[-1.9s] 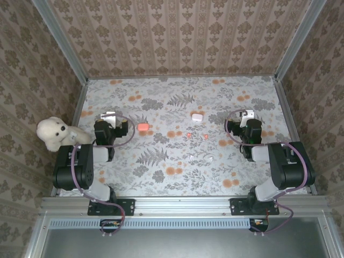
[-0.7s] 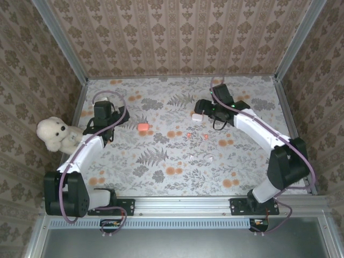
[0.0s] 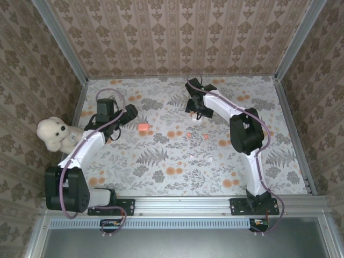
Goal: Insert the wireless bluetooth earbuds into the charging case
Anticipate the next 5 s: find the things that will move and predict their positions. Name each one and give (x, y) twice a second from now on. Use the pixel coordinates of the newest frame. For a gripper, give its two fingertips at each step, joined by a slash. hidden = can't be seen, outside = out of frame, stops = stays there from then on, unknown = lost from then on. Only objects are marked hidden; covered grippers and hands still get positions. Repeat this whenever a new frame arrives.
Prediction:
white charging case: (197, 117) (197, 117) (197, 117) (197, 118) (197, 118) (194, 118) (189, 117) (186, 115) (183, 113) (181, 110) (179, 109)
robot's left gripper: (118, 120)/(133, 111) (132, 119)/(147, 111) (137, 119)/(152, 112) (139, 119)/(155, 112) (140, 120)/(156, 113) (141, 120)/(156, 113) (143, 118)/(158, 111) (158, 119)/(169, 115) (169, 118)/(176, 116) (172, 113)/(178, 110) (174, 110)/(179, 108)
robot's right gripper: (192, 111)/(207, 115) (192, 115)/(206, 118) (192, 117)/(205, 119) (192, 117)/(205, 119) (193, 116)/(205, 118) (192, 116)/(204, 119) (192, 117)/(201, 119) (180, 109)/(189, 114) (178, 103)/(185, 110) (178, 104)/(184, 111) (175, 104)/(181, 111)

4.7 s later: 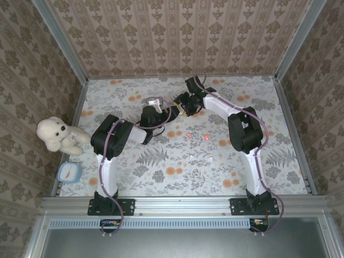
white charging case: (180, 109) (179, 108) (178, 107) (176, 106) (173, 105) (173, 106) (172, 102) (172, 99) (172, 97) stops
robot's left gripper: (173, 111)/(179, 109) (175, 109)/(178, 108) (176, 108)/(178, 108) (166, 101)/(167, 101) (169, 104)/(170, 104) (172, 106)/(173, 106) (170, 103)/(171, 103) (169, 98)/(170, 98) (169, 97)/(170, 97) stops
robot's right gripper: (176, 104)/(183, 112) (175, 104)/(181, 111) (174, 101)/(183, 111) (188, 101)/(198, 106) (177, 108)/(185, 109) (175, 107)/(182, 108) (182, 107)/(189, 109) (183, 97)/(186, 100) (179, 96)/(181, 100) (177, 95)/(178, 99) (175, 95)/(175, 98)

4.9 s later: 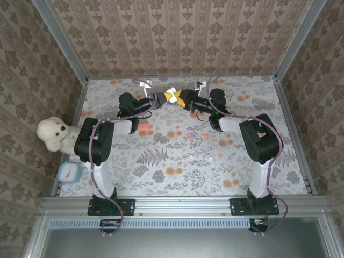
white charging case: (171, 95) (172, 94) (172, 94) (171, 93) (172, 93) (173, 91) (177, 90) (180, 98) (178, 107) (176, 109) (175, 109)
robot's left gripper: (171, 96)/(171, 96) (171, 95)/(171, 94) (171, 94)/(171, 94) (171, 94)/(171, 94) (172, 94)/(172, 94) (171, 94)/(172, 93) (159, 95)/(161, 93) (161, 94)/(167, 97) (168, 107)/(172, 108) (171, 110)/(175, 111) (173, 111)/(175, 112)
robot's right gripper: (175, 95)/(175, 98) (176, 93)/(176, 97) (177, 93)/(177, 97) (177, 95)/(177, 98) (177, 94)/(177, 96) (176, 94)/(176, 95) (183, 92)/(183, 93) (186, 98)/(186, 98) (183, 106)/(183, 106) (180, 109)/(180, 109) (179, 108)/(180, 108)

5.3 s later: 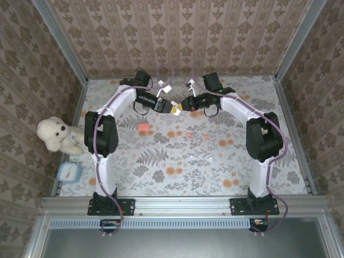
white charging case: (175, 109) (176, 109) (172, 109) (166, 109) (165, 108) (165, 107) (165, 106) (164, 105) (164, 105) (165, 105) (169, 101)
robot's left gripper: (174, 111)/(176, 112) (174, 111)/(175, 111) (170, 114)/(172, 115) (166, 111)/(168, 113) (163, 113)/(166, 115) (164, 110)/(167, 112) (164, 109)/(167, 111) (164, 108)/(167, 110) (164, 107)/(167, 110) (164, 108)/(167, 110) (166, 105)/(169, 108)
robot's right gripper: (179, 108)/(179, 107) (179, 108)/(179, 108) (186, 108)/(194, 108) (194, 141)/(205, 141) (190, 148)/(202, 149) (192, 151)/(202, 154) (188, 153)/(197, 155) (188, 155)/(196, 157) (189, 156)/(195, 157) (190, 156)/(195, 157) (188, 142)/(192, 143)

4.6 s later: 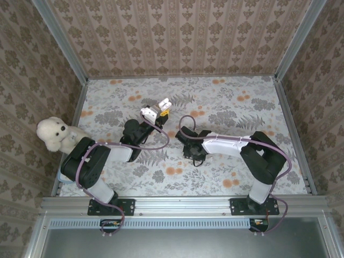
white charging case: (165, 105) (171, 100) (176, 95) (178, 90) (176, 85) stops
robot's left gripper: (164, 108)/(167, 110) (167, 104)/(170, 107) (172, 99)/(175, 102) (178, 90)/(182, 93) (176, 87)/(180, 89) (176, 87)/(180, 89) (176, 87)/(180, 89) (176, 87)/(180, 90) (176, 89)/(180, 92) stops
robot's right gripper: (190, 155)/(194, 156) (189, 136)/(194, 137) (194, 99)/(199, 100) (190, 80)/(194, 81) (184, 79)/(187, 80) (177, 84)/(179, 84) (176, 84)/(178, 84) (174, 84)/(177, 84) (174, 86)/(176, 86) stops

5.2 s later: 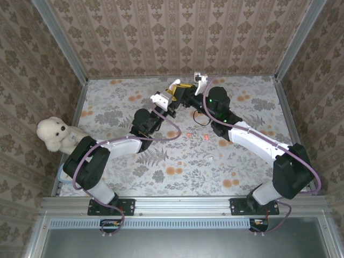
white charging case: (175, 86) (176, 87) (178, 88) (179, 89) (179, 90) (179, 93) (178, 98) (176, 101) (175, 102) stops
robot's left gripper: (177, 90)/(180, 92) (177, 91)/(181, 94) (179, 92)/(182, 95) (179, 93)/(183, 96) (180, 94)/(183, 96) (182, 96)/(185, 99) (176, 101)/(180, 104) (175, 104)/(178, 106) stops
robot's right gripper: (173, 87)/(177, 87) (174, 88)/(178, 88) (176, 90)/(179, 89) (177, 90)/(181, 90) (178, 90)/(182, 89) (183, 89)/(192, 89) (213, 117)/(225, 123) (211, 154)/(223, 158) (206, 155)/(217, 157) stops

